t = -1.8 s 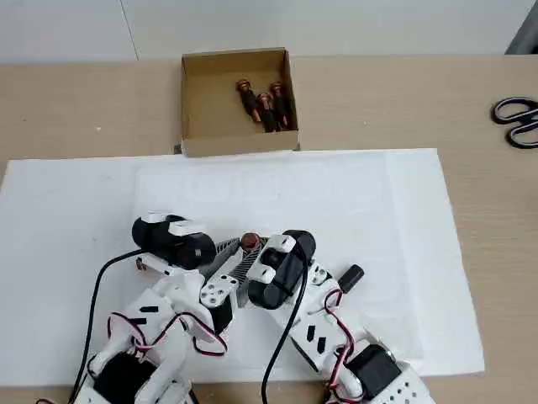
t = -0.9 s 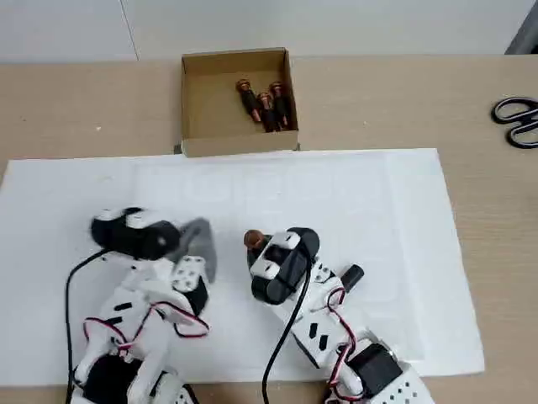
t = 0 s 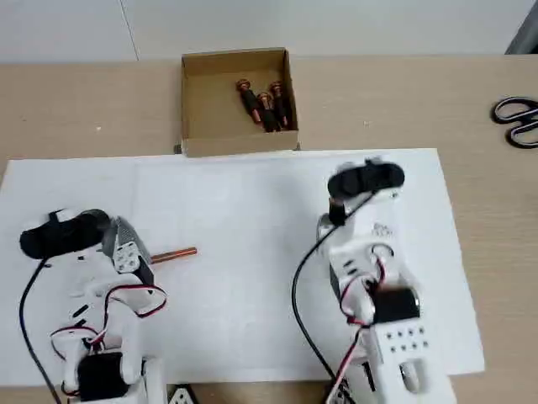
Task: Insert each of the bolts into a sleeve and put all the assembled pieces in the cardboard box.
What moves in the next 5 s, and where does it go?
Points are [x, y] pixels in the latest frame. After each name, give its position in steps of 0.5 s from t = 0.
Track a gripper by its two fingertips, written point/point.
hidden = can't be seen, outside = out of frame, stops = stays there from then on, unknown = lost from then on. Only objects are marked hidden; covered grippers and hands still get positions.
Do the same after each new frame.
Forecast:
copper bolt: [336, 211] [325, 132] [290, 106] [265, 97] [263, 110] [270, 113] stops
black sleeve: [337, 214] [325, 134] hidden hidden hidden [270, 111] stops
assembled bolt and sleeve: [249, 100] [249, 100] [249, 100] [245, 102] [235, 107] [216, 115] [208, 118] stops
assembled bolt and sleeve: [268, 114] [268, 114] hidden hidden [250, 116] stops
left gripper: [113, 219]/[120, 217] [119, 228]/[127, 228] [121, 234]/[128, 233] [123, 237]/[129, 237] [119, 233]/[126, 232] [97, 190]/[104, 189] [96, 161]/[104, 161] [110, 151]/[119, 151] [116, 154]/[126, 154] [120, 161]/[130, 160] [123, 167]/[134, 165]
right gripper: [328, 218]/[343, 214] [317, 141]/[333, 138] [282, 114]/[297, 110] [259, 102]/[273, 97] [256, 110]/[274, 104] [274, 111]/[300, 107] [292, 128]/[319, 125] [306, 150]/[331, 148] [319, 185]/[344, 184] [333, 222]/[357, 225] [344, 252]/[367, 258]

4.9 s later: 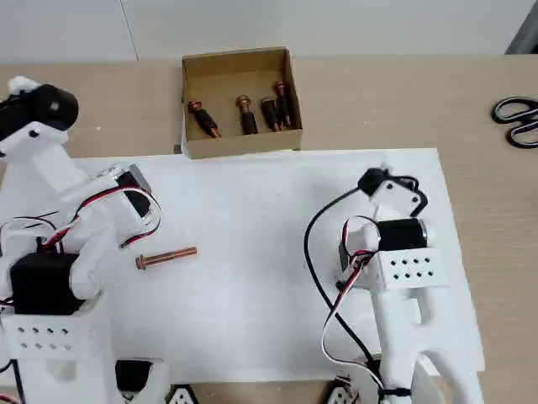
black sleeve: [349, 279] [349, 279] [349, 279] [349, 279] [349, 279] [349, 279] [346, 277] [344, 277] [346, 274] [352, 274] [362, 275]
left gripper: [123, 167]/[134, 165] [123, 168]/[134, 166] [123, 168]/[134, 167] [119, 168]/[130, 166] [115, 167]/[125, 166] [114, 167]/[124, 166] [114, 167]/[124, 166] [114, 167]/[124, 166] [93, 146]/[103, 144] [98, 149]/[107, 151] [119, 197]/[130, 202]
right gripper: [344, 252]/[367, 257] [344, 256]/[368, 262] [337, 260]/[363, 270] [332, 266]/[359, 281] [331, 266]/[358, 284] [332, 266]/[356, 284] [338, 270]/[353, 281] [338, 271]/[351, 281] [340, 268]/[352, 278] [346, 268]/[359, 278] [356, 269]/[369, 279]

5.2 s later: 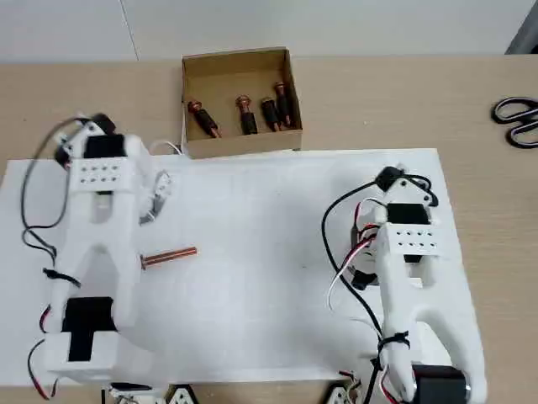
copper bolt: [166, 258] [166, 258] [168, 262] [177, 282] [181, 286] stops
black sleeve: [367, 275] [376, 282] [376, 282] [376, 282] [376, 282] [376, 282] [376, 282] [383, 284] stops
left gripper: [127, 215]/[139, 223] [129, 234]/[140, 244] [132, 255]/[145, 267] [131, 257]/[145, 269] [128, 251]/[140, 262] [129, 249]/[140, 258] [133, 251]/[145, 261] [150, 267]/[162, 284] [163, 282]/[174, 301] [167, 282]/[178, 301] [168, 281]/[179, 299]
right gripper: [361, 269]/[373, 279] [370, 276]/[382, 286] [370, 276]/[382, 286] [370, 276]/[382, 286] [370, 276]/[382, 286] [370, 276]/[382, 286] [370, 276]/[382, 286] [377, 278]/[390, 288] stops

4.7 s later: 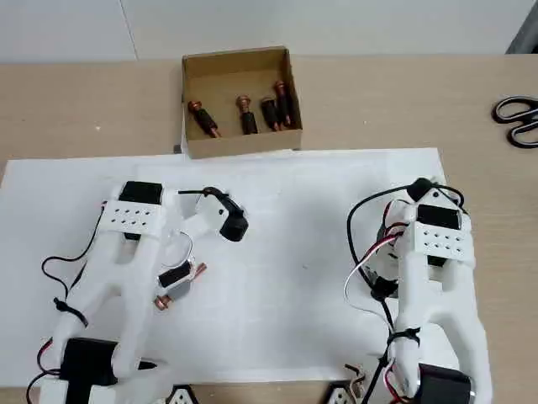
copper bolt: [181, 286] [181, 287] [182, 287] [184, 290] [181, 254] [173, 240] [168, 227] [169, 218] [175, 216] [180, 216] [182, 218]
left gripper: [167, 279]/[178, 297] [169, 282]/[180, 300] [171, 284]/[182, 304] [177, 290]/[182, 299] [173, 257]/[180, 267] [168, 247]/[178, 251] [170, 241]/[178, 236] [178, 229]/[184, 214] [179, 228]/[199, 190] [173, 232]/[203, 193] [160, 237]/[202, 212]

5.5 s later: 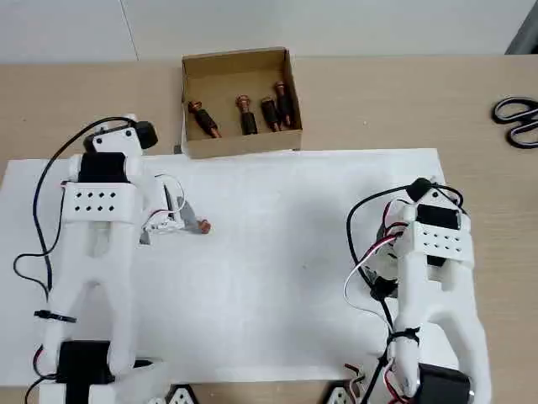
copper bolt: [184, 219] [184, 219] [184, 219] [184, 219] [184, 219] [184, 219] [183, 220] [180, 222] [180, 222] [179, 227] [179, 238]
black sleeve: [387, 284] [387, 284] [387, 284] [387, 282] [390, 275] stops
left gripper: [148, 243]/[200, 231] [145, 229]/[169, 228] [139, 213]/[151, 226] [148, 196]/[154, 213] [164, 198]/[165, 218] [183, 207]/[182, 226] [185, 212]/[183, 226] [182, 214]/[180, 231] [183, 215]/[182, 229] [187, 222]/[186, 234] [192, 233]/[191, 243]
right gripper: [381, 279]/[393, 289] [381, 279]/[393, 289] [381, 279]/[393, 289] [381, 276]/[394, 286] [383, 269]/[396, 279] [384, 264]/[398, 275] stops

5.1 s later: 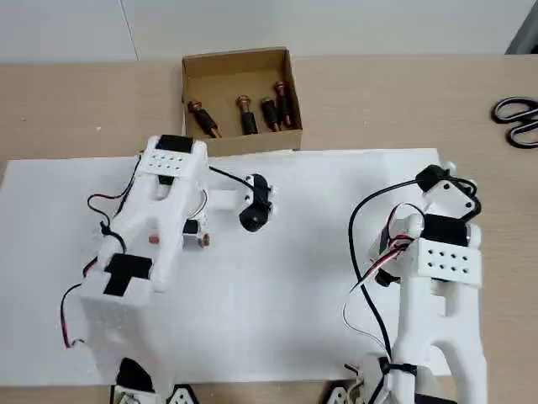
copper bolt: [179, 240] [184, 198] [177, 188] [170, 179] [167, 174] [181, 190] [194, 207] [206, 220] [212, 224] [218, 227] [221, 229]
black sleeve: [391, 271] [394, 261] [390, 254] [386, 247] [374, 242] [330, 246] [286, 249] [250, 252] [246, 255] [243, 257] [240, 258]
left gripper: [192, 236]/[192, 245] [197, 195]/[195, 205] [182, 182]/[186, 189] [167, 169]/[177, 173] [157, 162]/[172, 163] [167, 178]/[183, 177] [176, 195]/[194, 190] [186, 208]/[204, 202] [193, 209]/[211, 204] [201, 211]/[217, 206] [205, 211]/[221, 207]
right gripper: [384, 264]/[398, 275] [388, 254]/[401, 265] [381, 250]/[397, 256] [375, 245]/[393, 248] [361, 243]/[381, 241] [318, 248]/[337, 242] [276, 253]/[293, 243] [240, 258]/[257, 244] [237, 260]/[252, 244] [233, 262]/[246, 244] [230, 263]/[243, 244]

